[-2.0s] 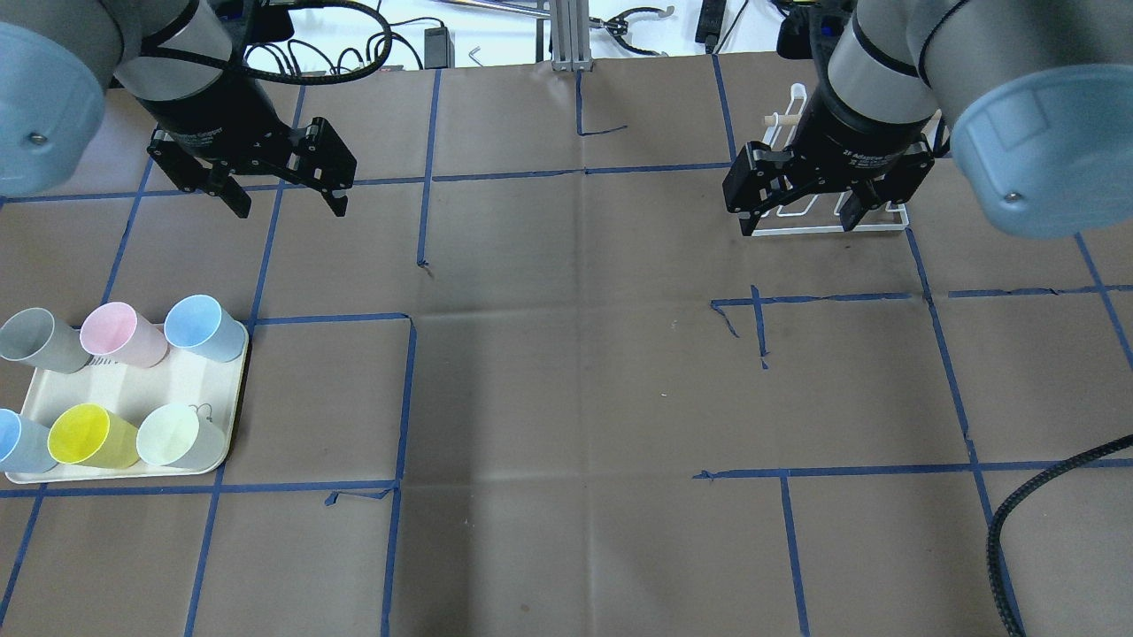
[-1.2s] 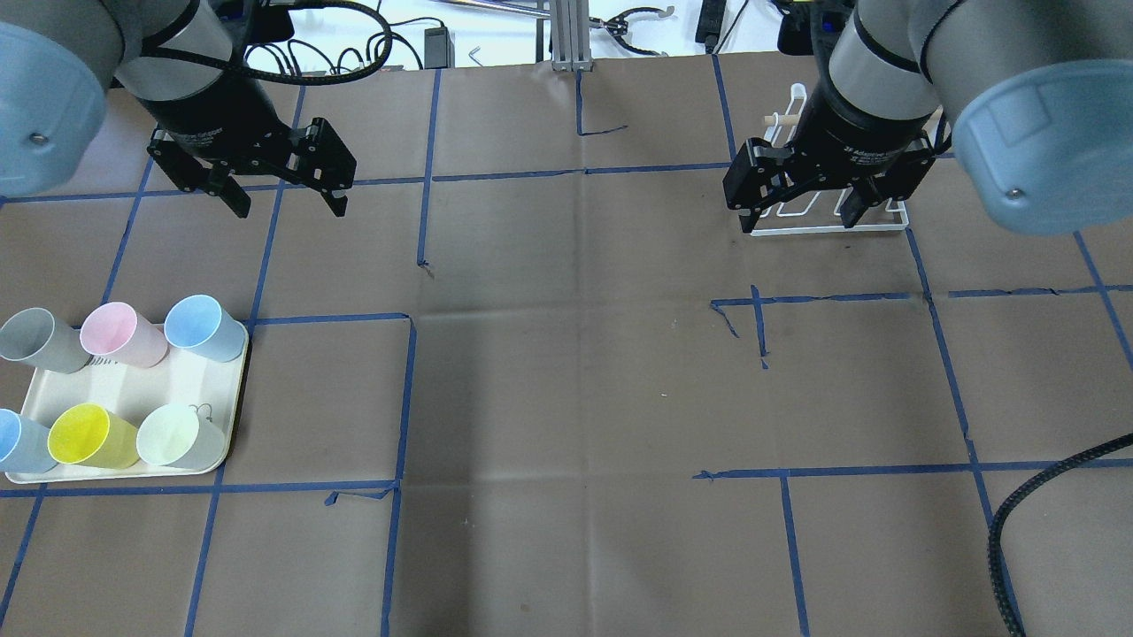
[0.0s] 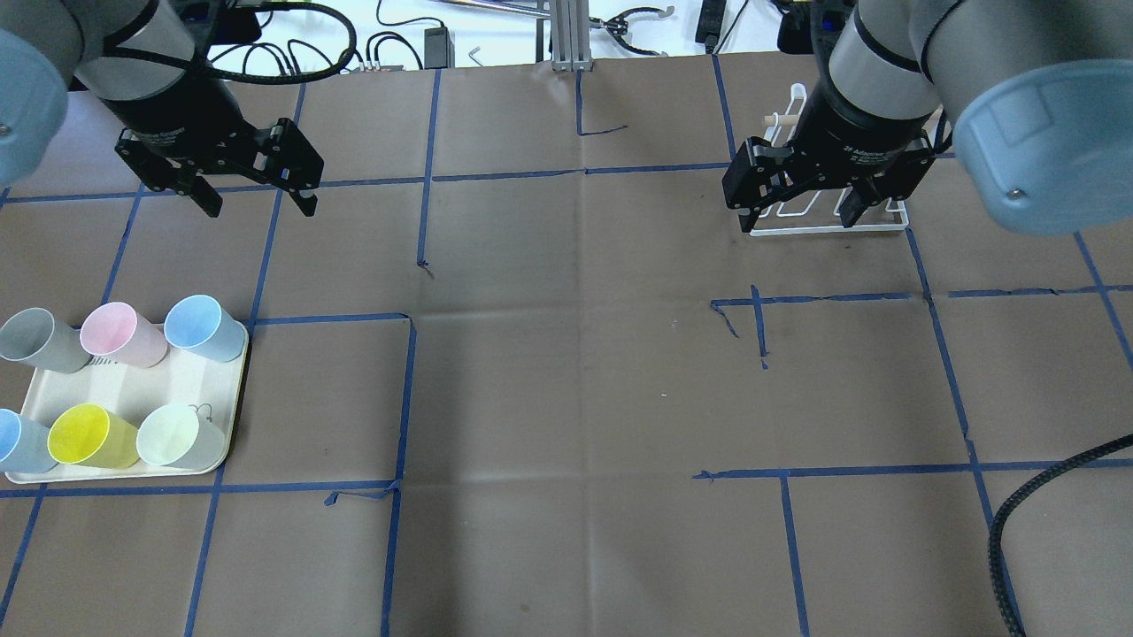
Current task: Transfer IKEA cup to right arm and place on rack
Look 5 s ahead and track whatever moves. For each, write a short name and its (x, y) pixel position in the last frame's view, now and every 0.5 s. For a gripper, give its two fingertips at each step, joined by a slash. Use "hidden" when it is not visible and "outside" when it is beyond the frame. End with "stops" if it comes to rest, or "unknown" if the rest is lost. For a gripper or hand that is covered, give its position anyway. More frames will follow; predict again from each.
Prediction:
light blue cup: (205, 329) (205, 329) (205, 329) (205, 329) (205, 329) (205, 329) (205, 329) (205, 329) (200, 326) (162, 305) (124, 283)
robot's left gripper: (223, 211)/(310, 210) (121, 229)/(205, 226) (69, 258)/(148, 252) (112, 281)/(184, 275) (150, 298)/(216, 292) (170, 305)/(233, 300) (187, 324)/(249, 320) (192, 328)/(246, 324) (216, 329)/(229, 328) (211, 318)/(213, 318) (160, 288)/(162, 287)
robot's right gripper: (747, 225)/(838, 222) (746, 226)/(838, 223) (741, 208)/(832, 206) (727, 88)/(814, 102) (732, 7)/(808, 52) outside/(800, 57) (729, 7)/(782, 78) outside/(709, 83) (653, 30)/(676, 113) (659, 56)/(666, 139) (665, 64)/(661, 147)

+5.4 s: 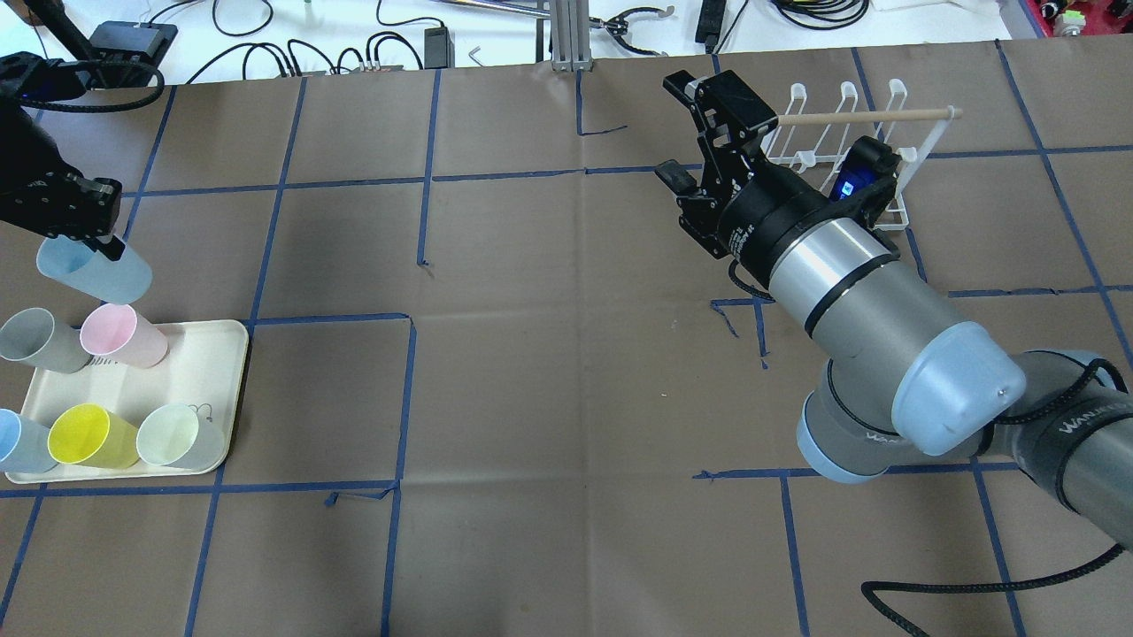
light blue cup: (96, 267) (176, 180) (255, 92) (338, 40) (424, 65) (505, 125) (536, 154) (544, 161) stops
robot's left gripper: (115, 255)/(117, 255) (154, 196)/(156, 196) (259, 85)/(260, 85) (334, 28)/(335, 28) (424, 74)/(426, 75) (517, 156)/(518, 158) (540, 182)/(541, 184) stops
robot's right gripper: (673, 79)/(663, 160) (681, 74)/(665, 157) (707, 78)/(688, 161) (710, 89)/(693, 171) (688, 102)/(674, 183) (658, 131)/(650, 213) (651, 147)/(646, 229) (642, 126)/(639, 211) (612, 145)/(614, 229) (601, 139)/(606, 225) (574, 128)/(582, 214)

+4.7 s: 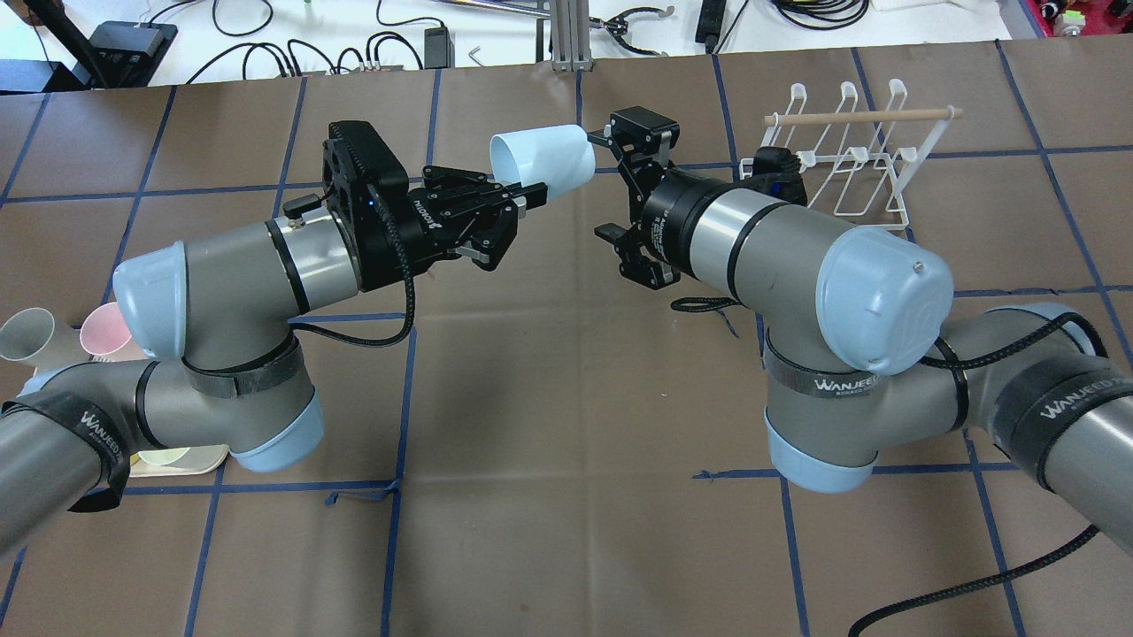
light blue cup: (544, 161) (544, 161) (544, 161) (544, 161) (543, 161) (542, 163) (541, 161) (556, 143) (623, 95) (704, 58) (772, 38)
robot's left gripper: (544, 189)/(546, 190) (544, 189)/(545, 190) (544, 189)/(545, 190) (544, 188)/(545, 190) (544, 188)/(545, 189) (540, 180)/(547, 186) (520, 166)/(556, 202) (485, 153)/(533, 197) (401, 129)/(451, 159) (322, 88)/(383, 93) (294, 101)/(369, 101)
robot's right gripper: (596, 138)/(601, 224) (565, 122)/(574, 208) (557, 113)/(566, 198) (552, 117)/(561, 198) (548, 123)/(556, 193) (547, 128)/(553, 188) (547, 128)/(554, 188) (553, 108)/(560, 170) (630, 46)/(641, 106) (705, 13)/(730, 61) outside/(817, 25)

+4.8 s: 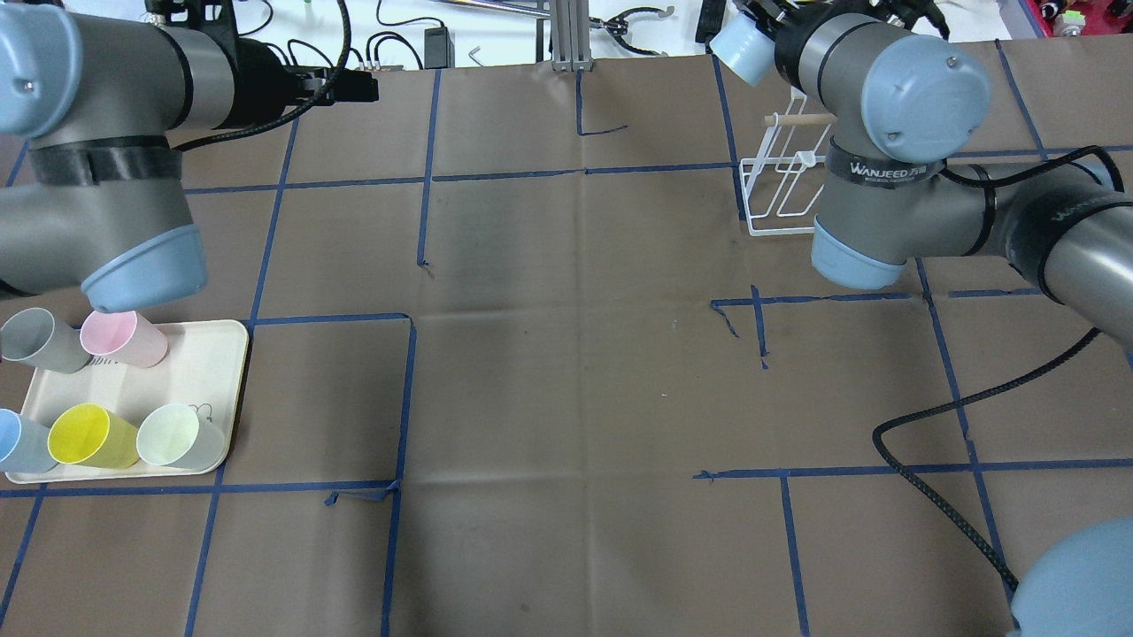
light blue cup: (749, 42) (800, 34) (809, 37) (810, 50) (804, 71) (798, 88) (792, 105) stops
robot's left gripper: (304, 90)/(373, 90) (270, 148)/(352, 149) (237, 218)/(327, 218) (236, 225)/(327, 223) (209, 252)/(301, 243) (111, 334)/(198, 318) (43, 418)/(127, 405) (68, 432)/(148, 421) (120, 437)/(193, 432) (149, 426)/(217, 422) (160, 426)/(226, 423)
robot's right gripper: (748, 2)/(783, 40) outside/(842, 12) (802, 1)/(851, 7) (793, 31)/(840, 35) (784, 56)/(830, 60) (773, 59)/(837, 65) (787, 19)/(856, 25) outside outside/(822, 32) (706, 24)/(739, 93) (713, 32)/(717, 113)

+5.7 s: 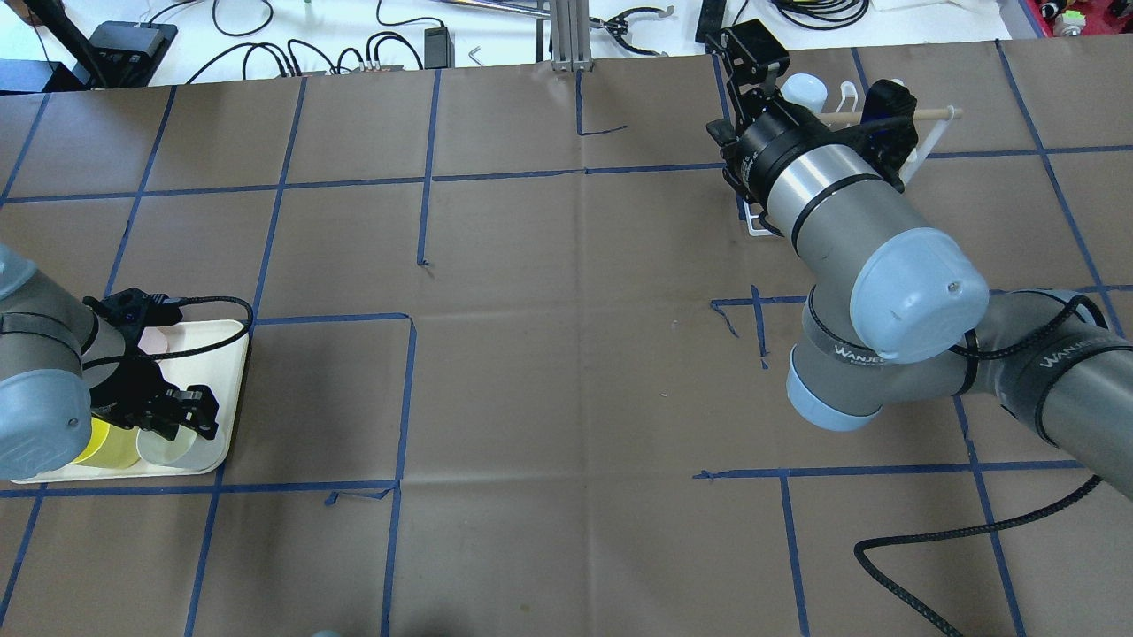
white cup: (181, 437) (144, 407) (108, 376) (75, 313) (128, 211) (243, 124) (346, 58) (432, 85) (483, 130) (506, 146) (526, 156)
robot's left gripper: (173, 433)/(215, 431) (190, 428)/(193, 428) (144, 382)/(145, 382) (57, 298)/(59, 298) (131, 200)/(133, 200) (254, 84)/(255, 84) (342, 52)/(343, 52) (435, 108)/(436, 108) (487, 160)/(488, 161) (502, 177)/(503, 178) (521, 187)/(522, 188)
robot's right gripper: (717, 38)/(715, 120) (716, 41)/(714, 122) (715, 45)/(714, 126) (715, 43)/(714, 125) (715, 45)/(714, 126) (715, 47)/(714, 127) (707, 53)/(706, 134) (673, 83)/(666, 168) (663, 121)/(649, 208) (628, 133)/(620, 218) (584, 125)/(589, 206)

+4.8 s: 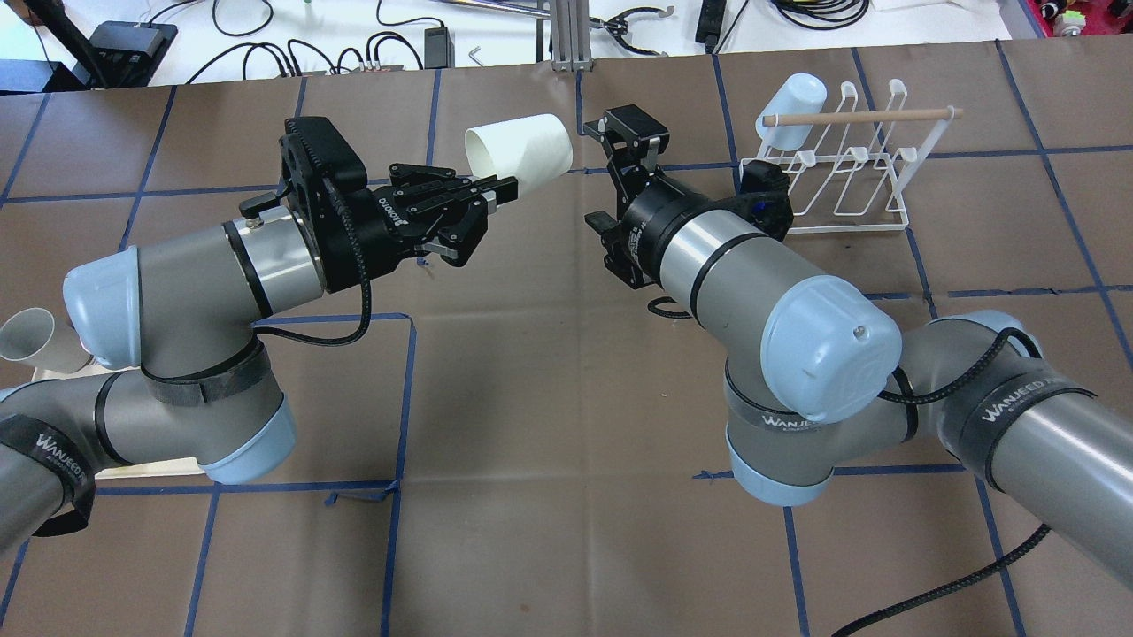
white cup: (519, 152) (527, 157) (528, 157) (528, 157) (528, 157) (528, 157) (527, 157) (526, 157) (524, 156) (568, 117) (614, 76)
robot's left gripper: (515, 184)/(517, 185) (523, 188)/(524, 189) (523, 187)/(525, 188) (523, 187)/(524, 188) (523, 186)/(524, 188) (523, 186)/(524, 187) (523, 185)/(524, 187) (516, 175)/(527, 186) (495, 162)/(530, 197) (411, 137)/(459, 174) (333, 101)/(383, 119)
robot's right gripper: (594, 128)/(594, 211) (578, 112)/(585, 195) (572, 107)/(580, 189) (552, 105)/(562, 187) (547, 107)/(557, 188) (539, 104)/(549, 184) (536, 115)/(545, 174) (536, 113)/(544, 172) (536, 111)/(544, 170) (544, 82)/(551, 143) (639, 24)/(653, 81)

